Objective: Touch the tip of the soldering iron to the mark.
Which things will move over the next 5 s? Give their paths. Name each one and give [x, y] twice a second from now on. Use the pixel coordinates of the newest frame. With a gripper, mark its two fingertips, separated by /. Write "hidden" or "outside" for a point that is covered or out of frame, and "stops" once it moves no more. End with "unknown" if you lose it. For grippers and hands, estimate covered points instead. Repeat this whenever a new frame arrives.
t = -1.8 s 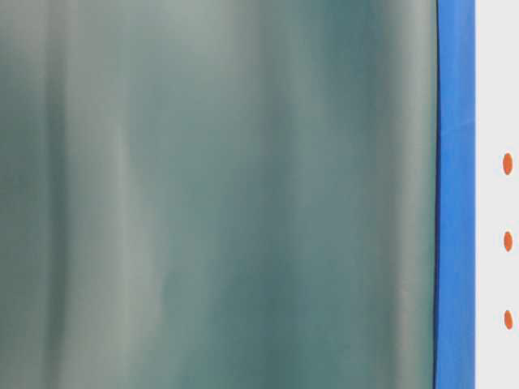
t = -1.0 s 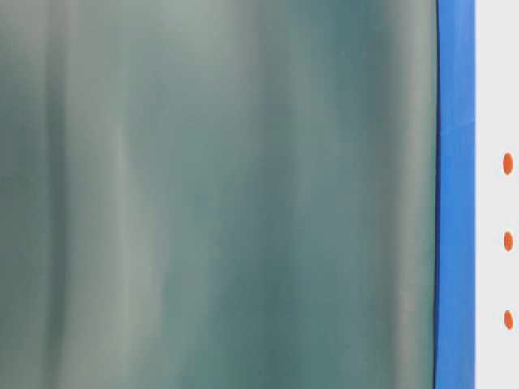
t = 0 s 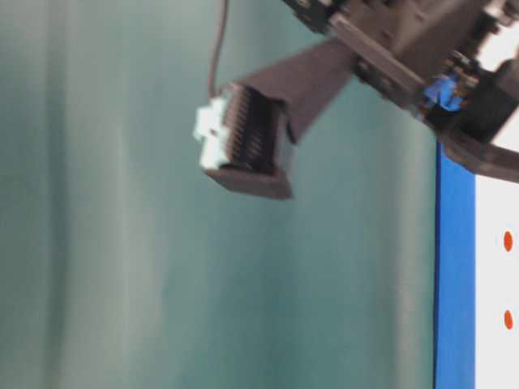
red-handled soldering iron: hidden hidden hidden hidden [516, 243] [463, 225] [409, 207] [362, 198] [348, 204] [374, 162] [392, 157]
black robot gripper: outside outside outside outside outside outside [425, 169]/[418, 173] [385, 174]/[380, 178] [367, 183]/[363, 187] [390, 139]/[386, 144] [407, 133]/[403, 138]

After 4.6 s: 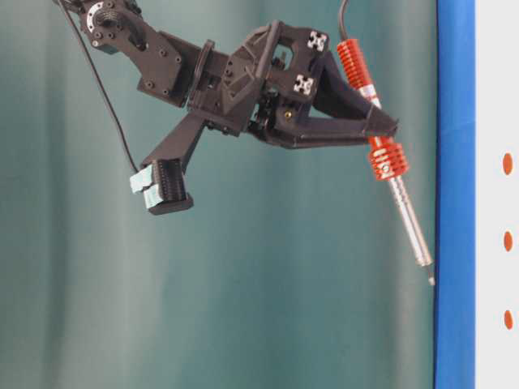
red-handled soldering iron: [383, 149] [395, 159] [407, 170] [419, 180] [435, 182] [451, 184] [468, 186] [467, 186] [466, 186] [461, 186] [412, 183]
black robot gripper: [398, 125]/[394, 130] [410, 136]/[406, 140] [421, 147]/[417, 151] [433, 158]/[429, 162] [450, 159]/[446, 163] [468, 160]/[464, 164] [485, 160]/[481, 165] [484, 160]/[480, 165] [484, 160]/[479, 165] [478, 160]/[474, 165] [429, 157]/[425, 162]

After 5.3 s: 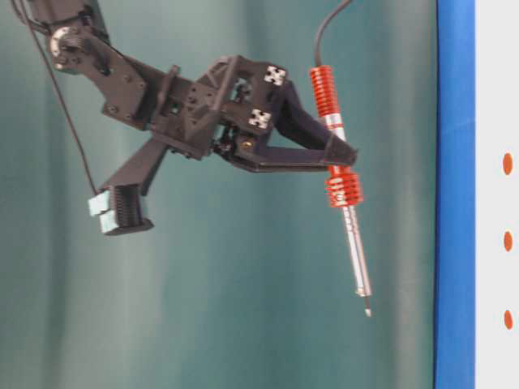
red-handled soldering iron: [341, 178] [344, 139] [347, 100] [348, 84] [423, 101] [440, 104] [458, 107] [465, 109] [465, 109] [464, 111] [400, 117]
black robot gripper: [358, 154]/[354, 159] [360, 114]/[356, 119] [362, 75]/[358, 80] [362, 57]/[358, 63] [438, 73]/[434, 78] [457, 76]/[453, 82] [475, 80]/[471, 85] [482, 81]/[478, 86] [482, 81]/[478, 86] [481, 83]/[477, 88] [417, 91]/[413, 96]

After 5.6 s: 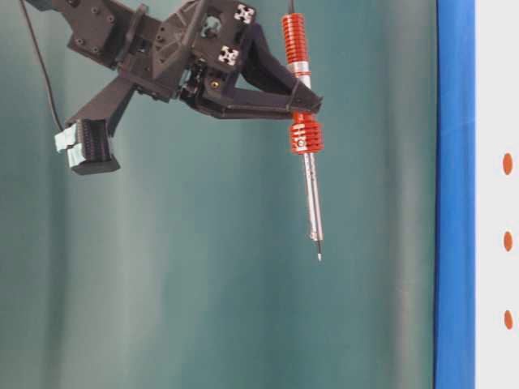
red-handled soldering iron: [305, 126] [316, 87] [324, 55] [362, 38] [423, 32] [439, 32] [455, 32] [465, 31] [467, 30] [426, 35] [357, 42]
black robot gripper: [322, 101]/[318, 106] [333, 62]/[329, 67] [340, 29]/[336, 34] [377, 12]/[373, 17] [437, 6]/[433, 11] [453, 5]/[449, 10] [470, 5]/[466, 9] [481, 4]/[477, 9] [483, 3]/[479, 8] [443, 8]/[439, 13] [374, 18]/[370, 23]

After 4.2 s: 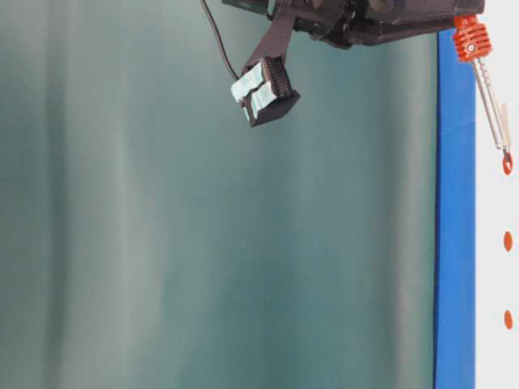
red-handled soldering iron: [468, 30] [399, 38] [329, 46] [270, 50] [269, 50] [272, 25] [303, 1] [380, 0] [395, 79] [411, 219] hidden
black robot gripper: [484, 2]/[480, 7] [415, 12]/[411, 17] [346, 22]/[342, 26] [287, 27]/[283, 32] [286, 27]/[282, 32] [291, 7]/[287, 13] outside outside [440, 28]/[432, 34] [459, 176]/[450, 186] outside

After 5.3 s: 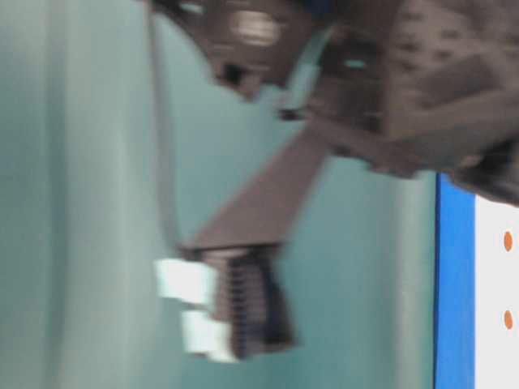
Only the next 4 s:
black robot gripper: outside outside outside outside outside [517, 101]/[495, 101] [470, 149]/[447, 155] [390, 122]/[376, 126] [324, 99]/[319, 102]

